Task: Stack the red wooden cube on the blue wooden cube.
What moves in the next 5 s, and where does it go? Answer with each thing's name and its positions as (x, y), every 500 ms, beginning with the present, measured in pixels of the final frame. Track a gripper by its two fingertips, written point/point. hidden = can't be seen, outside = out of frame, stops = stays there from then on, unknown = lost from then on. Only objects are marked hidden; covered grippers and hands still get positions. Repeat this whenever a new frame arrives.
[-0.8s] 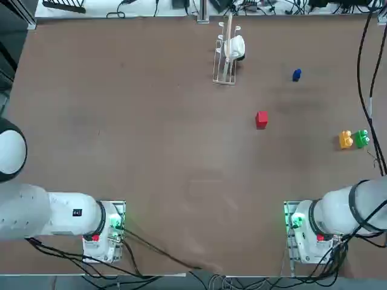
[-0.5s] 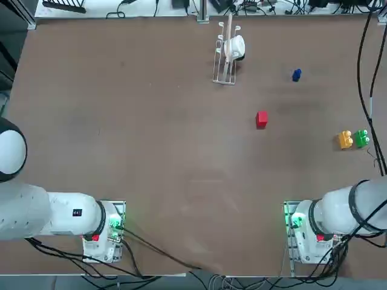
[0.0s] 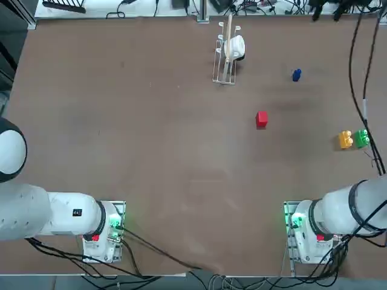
red wooden cube: (262, 120) (262, 120) (262, 120) (262, 120) (262, 120) (263, 114) (263, 108) (264, 102) (279, 89) (295, 76) (303, 68)
right gripper: (314, 21)/(336, 21) (285, 52)/(303, 51) (276, 74)/(292, 73) (266, 96)/(281, 96) (257, 118)/(270, 118) (258, 114)/(270, 114) (258, 110)/(270, 110) (259, 106)/(270, 105) (274, 91)/(285, 92) (289, 77)/(300, 78) (297, 69)/(308, 71)

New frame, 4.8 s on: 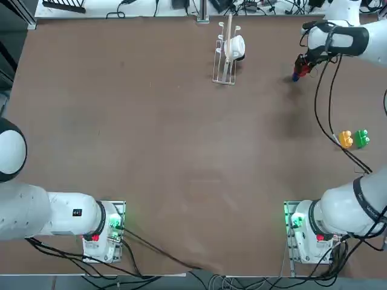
right gripper: (296, 70)/(308, 71) (297, 69)/(309, 70) (298, 68)/(310, 69) (298, 68)/(310, 69) (297, 69)/(308, 71) (297, 69)/(308, 71) (297, 69)/(308, 71) (297, 69)/(308, 71) (296, 69)/(309, 71) (297, 67)/(311, 68) (306, 48)/(322, 47)

